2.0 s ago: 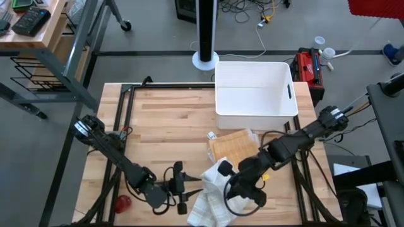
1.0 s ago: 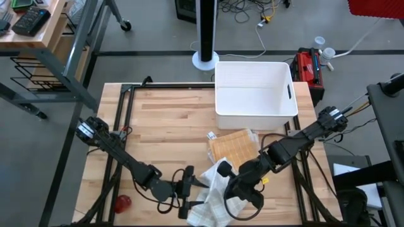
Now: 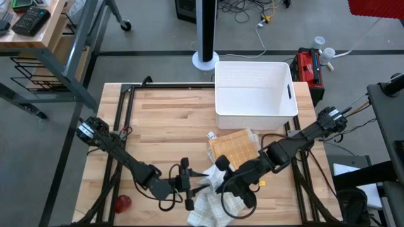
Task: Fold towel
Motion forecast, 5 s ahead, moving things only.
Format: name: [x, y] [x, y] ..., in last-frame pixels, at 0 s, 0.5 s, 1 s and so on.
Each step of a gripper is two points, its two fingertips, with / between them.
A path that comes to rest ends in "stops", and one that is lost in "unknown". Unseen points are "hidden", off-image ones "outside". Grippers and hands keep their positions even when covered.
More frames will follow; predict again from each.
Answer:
white checked towel: [217, 196] [216, 194] [210, 183] [204, 171] [201, 166] [199, 163] [197, 160] [196, 159] [197, 160] [210, 143] [222, 113]
robot's left gripper: [209, 176]/[210, 185] [201, 166]/[201, 166] [193, 130]/[193, 130] [195, 108]/[195, 108] [193, 97]/[193, 97] [192, 122]/[192, 122] [191, 121]/[191, 121] [191, 126]/[191, 126] [190, 127]/[190, 127] [177, 111]/[177, 111] [156, 65]/[156, 65]
robot's right gripper: [216, 192]/[216, 192] [221, 185]/[220, 184] [235, 168]/[232, 161] [210, 165]/[210, 161] [198, 172]/[198, 170] [205, 136]/[205, 136] [210, 161]/[210, 161] [205, 165]/[205, 158] [202, 158]/[202, 155] [235, 124]/[235, 124] [265, 123]/[265, 123]

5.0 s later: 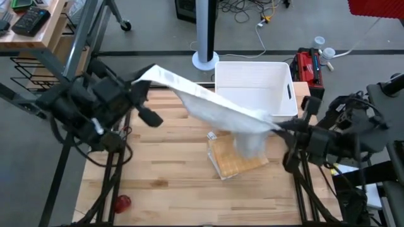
white checked towel: [222, 113] [223, 115] [211, 100] [206, 80] [201, 82] [196, 83] [200, 103] [207, 144] [205, 173] [207, 189] [207, 195]
robot's left gripper: [156, 65]/[156, 65] [160, 62]/[160, 62] [153, 42]/[153, 42] [141, 27]/[141, 27] [129, 4]/[129, 4] [121, 4]/[121, 4] [155, 60]/[155, 60] [152, 136]/[152, 136] [143, 203]/[143, 203] outside outside
robot's right gripper: [265, 123]/[265, 123] [275, 106]/[275, 106] [264, 96]/[264, 96] [266, 44]/[266, 44] [270, 26]/[270, 26] [254, 42]/[254, 42] [242, 99]/[242, 99] [262, 154]/[262, 154] [284, 202]/[284, 202] outside outside

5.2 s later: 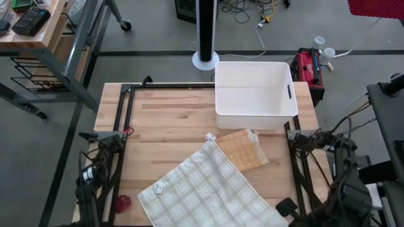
white checked towel: [207, 197] [205, 196] [201, 194] [198, 192] [198, 191] [197, 190] [195, 188] [194, 187] [193, 187] [193, 185] [193, 180]
robot's left gripper: outside outside outside outside [175, 226]/[175, 226] [160, 211]/[160, 211] [154, 208]/[154, 208] [146, 213]/[146, 213] [152, 209]/[152, 209] [152, 204]/[151, 210] [153, 203]/[153, 208]
robot's right gripper: outside [272, 222]/[272, 222] [246, 199]/[246, 199] [234, 176]/[234, 176] [219, 159]/[219, 159] [209, 154]/[209, 154] [201, 139]/[201, 139] [195, 141]/[195, 141] [192, 141]/[191, 139] [191, 138]/[188, 130] [199, 134]/[194, 124]

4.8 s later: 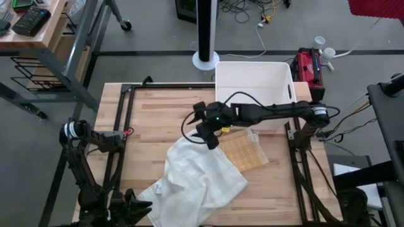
robot's left gripper: [151, 205]/[151, 210] [174, 197]/[174, 201] [173, 208]/[175, 211] [168, 210]/[170, 213] [170, 211]/[173, 215] [161, 210]/[161, 210] [160, 201]/[160, 201] [164, 198]/[164, 198] [168, 198]/[168, 198] [171, 198]/[171, 198] [167, 203]/[167, 203]
robot's right gripper: [190, 135]/[187, 125] [213, 133]/[209, 123] [228, 133]/[224, 124] [228, 134]/[224, 124] [233, 151]/[229, 142] [232, 157]/[228, 149] [209, 171]/[205, 163] [190, 190]/[188, 184] [186, 190]/[187, 184] [181, 195]/[181, 190] [172, 197]/[172, 197]

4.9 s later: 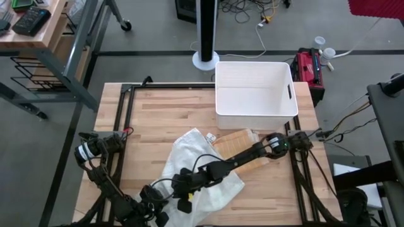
white checked towel: [191, 182] [191, 182] [190, 182] [190, 182] [190, 181] [190, 181] [182, 174] [180, 173] stops
robot's left gripper: [168, 202]/[168, 202] [154, 207]/[154, 207] [143, 199]/[143, 199] [145, 201]/[145, 201] [162, 214]/[162, 214] [175, 204]/[175, 204] [162, 186]/[162, 186] [150, 224]/[150, 224] outside outside [160, 226]/[160, 226]
robot's right gripper: [173, 197]/[173, 197] [164, 194]/[164, 194] [154, 184]/[154, 184] [155, 195]/[155, 188] [195, 209]/[192, 201] [215, 216]/[212, 210] [213, 205]/[211, 199] [204, 194]/[204, 194] [203, 192]/[203, 192] [204, 192]/[204, 192] [209, 188]/[209, 188]

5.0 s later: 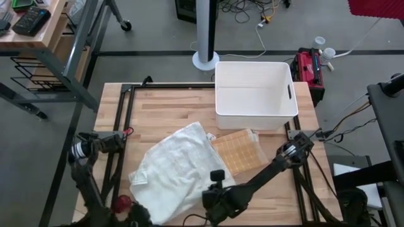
white checked towel: [180, 172] [188, 184] [184, 198] [169, 210] [163, 212] [163, 213] [166, 214] [167, 215] [167, 215] [167, 215] [175, 212]
robot's left gripper: [160, 226]/[160, 226] [146, 211]/[146, 211] [134, 218]/[134, 218] [135, 213]/[135, 213] outside outside outside outside outside outside outside
robot's right gripper: [209, 188]/[209, 188] [218, 183]/[218, 183] [233, 196]/[233, 194] [235, 201]/[237, 192] [212, 202]/[214, 195] [188, 197]/[188, 190] [186, 204]/[183, 197] [184, 201]/[182, 193] [182, 206]/[181, 199] [177, 208]/[176, 207] [193, 191]/[193, 191]

